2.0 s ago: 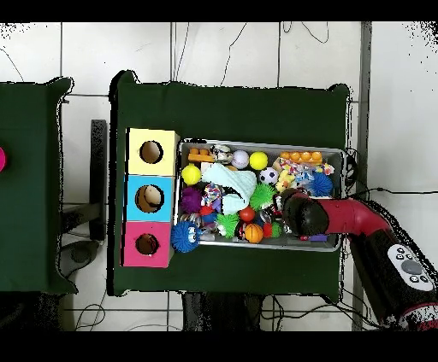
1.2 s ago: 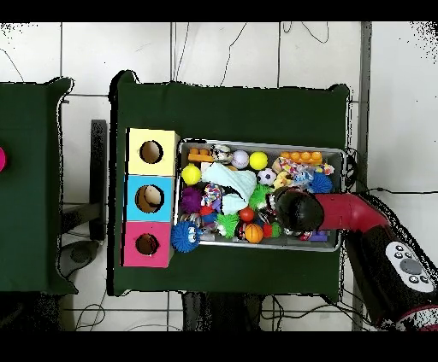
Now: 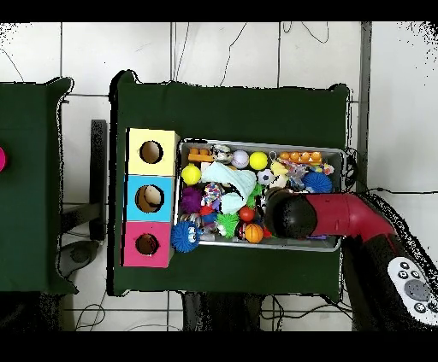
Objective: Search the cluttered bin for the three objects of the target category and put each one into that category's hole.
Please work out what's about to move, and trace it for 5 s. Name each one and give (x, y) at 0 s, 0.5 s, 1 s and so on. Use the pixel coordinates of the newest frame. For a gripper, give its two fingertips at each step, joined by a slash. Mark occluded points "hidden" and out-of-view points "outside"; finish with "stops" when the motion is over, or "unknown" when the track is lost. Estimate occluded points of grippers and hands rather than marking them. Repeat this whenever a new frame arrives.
gripper: (273, 195)/(273, 195) (279, 208)/(279, 208) (279, 229)/(292, 225) (277, 229)/(290, 225) (263, 213)/(276, 209) (257, 197)/(269, 192) (259, 185)/(272, 181) (263, 185)/(275, 181) (262, 185)/(274, 180) (263, 182)/(275, 177) (262, 187)/(274, 183)

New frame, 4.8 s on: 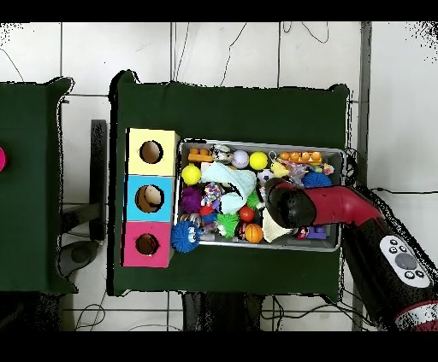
gripper: (263, 183)/(275, 178) (262, 190)/(274, 185) (262, 184)/(274, 179) (261, 175)/(274, 170) (262, 167)/(274, 162) (266, 161)/(279, 157) (269, 161)/(281, 156) (266, 169)/(277, 163) (263, 170)/(274, 164) (264, 169)/(276, 163) (269, 170)/(280, 164)

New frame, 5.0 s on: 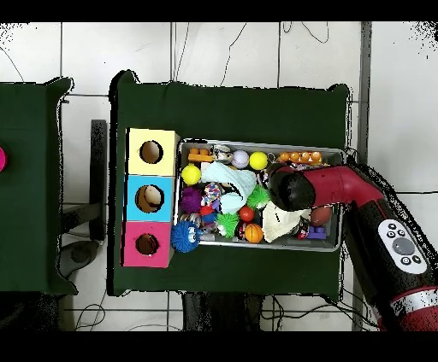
yellow plush duck: hidden (279, 172) (280, 173) (279, 174) (279, 175) (278, 175) (278, 175) (275, 173) (271, 171) (263, 180) (249, 204)
gripper: (268, 170)/(280, 164) (274, 170)/(286, 164) (285, 171)/(297, 166) (281, 175)/(293, 170) (280, 176)/(291, 172) (281, 178)/(281, 178) (280, 177)/(280, 177) (279, 173)/(279, 173) (277, 173)/(277, 173) (269, 183)/(269, 183) (256, 207)/(256, 207)

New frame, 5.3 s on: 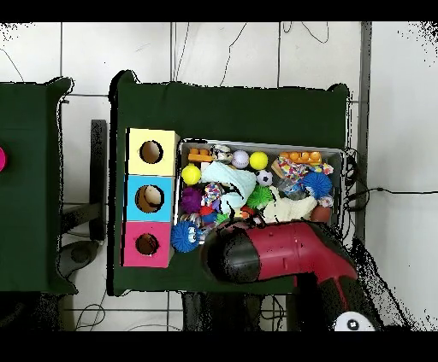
yellow plush duck: (240, 218) (225, 231) (203, 239) (176, 247) (171, 252) (170, 255) (166, 247) (164, 237) (155, 242) (153, 247) (153, 249)
gripper: (243, 224)/(243, 224) (226, 239)/(226, 239) (203, 244)/(203, 244) (177, 252)/(177, 252) (174, 262)/(174, 262) (172, 259)/(172, 259) (167, 247)/(167, 247) (164, 237)/(164, 237) (155, 245)/(155, 245) (153, 250)/(153, 250) (155, 253)/(155, 253)

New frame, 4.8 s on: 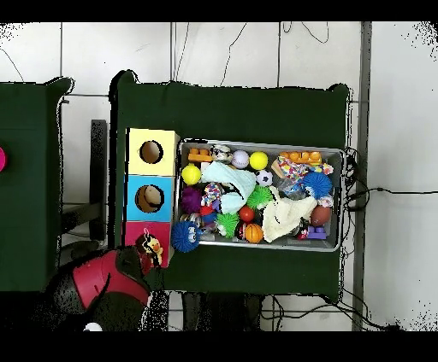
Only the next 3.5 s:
yellow plush duck: (153, 249) (152, 248) (150, 246) (147, 245) (145, 244) hidden hidden hidden
gripper: (155, 252)/(155, 252) (154, 253)/(154, 253) (150, 248)/(150, 248) (147, 245)/(147, 245) (143, 243)/(155, 245) (145, 243)/(157, 244) (147, 241)/(153, 242) (150, 237)/(150, 237)

